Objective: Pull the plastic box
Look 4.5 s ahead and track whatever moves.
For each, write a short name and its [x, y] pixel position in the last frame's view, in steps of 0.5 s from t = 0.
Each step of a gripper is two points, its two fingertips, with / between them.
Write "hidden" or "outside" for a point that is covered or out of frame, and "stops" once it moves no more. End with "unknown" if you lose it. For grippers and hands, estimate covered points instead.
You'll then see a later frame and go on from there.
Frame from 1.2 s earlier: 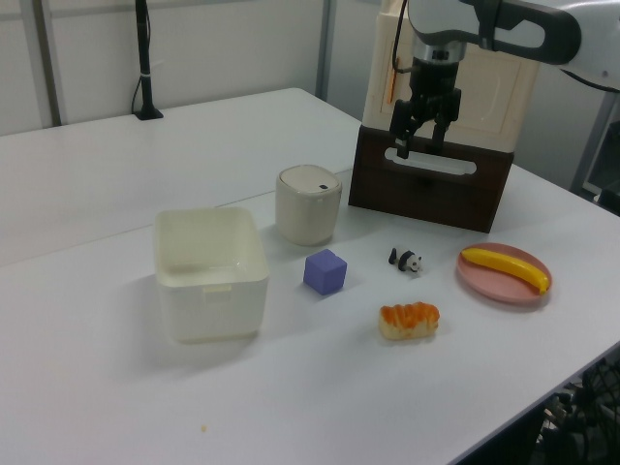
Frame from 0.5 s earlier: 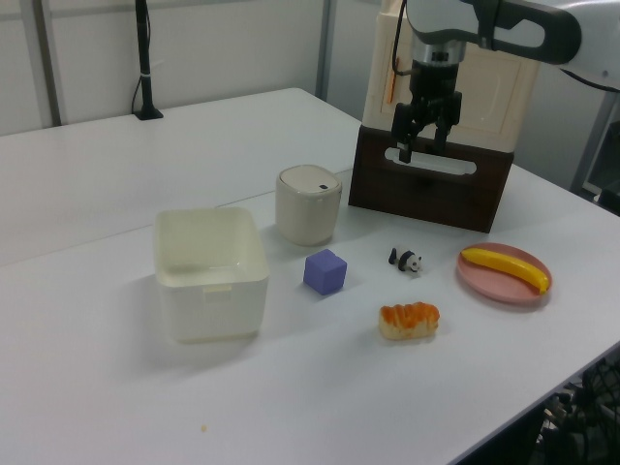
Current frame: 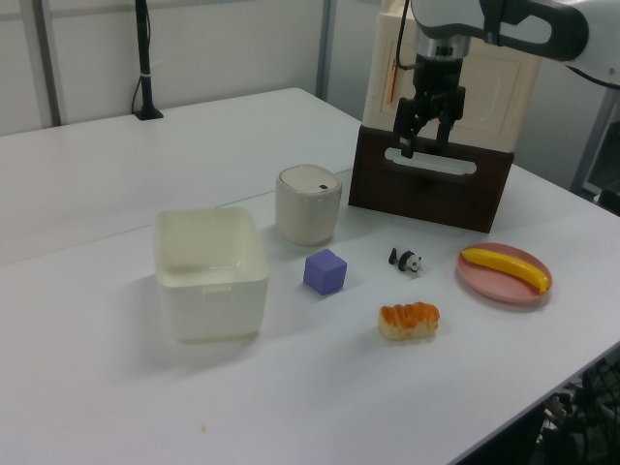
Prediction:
white plastic box: [211, 272] [211, 272] [211, 272] [211, 272] [211, 272] [214, 271] [224, 268] [238, 268] stops
gripper: [442, 145]/[409, 156] [443, 146]/[411, 157] [416, 151]/[385, 161] [321, 167]/[289, 174] [248, 201]/[227, 224] [238, 235]/[222, 262] [271, 235]/[267, 263] [284, 232]/[285, 259] [292, 201]/[280, 226] [381, 162]/[349, 174]

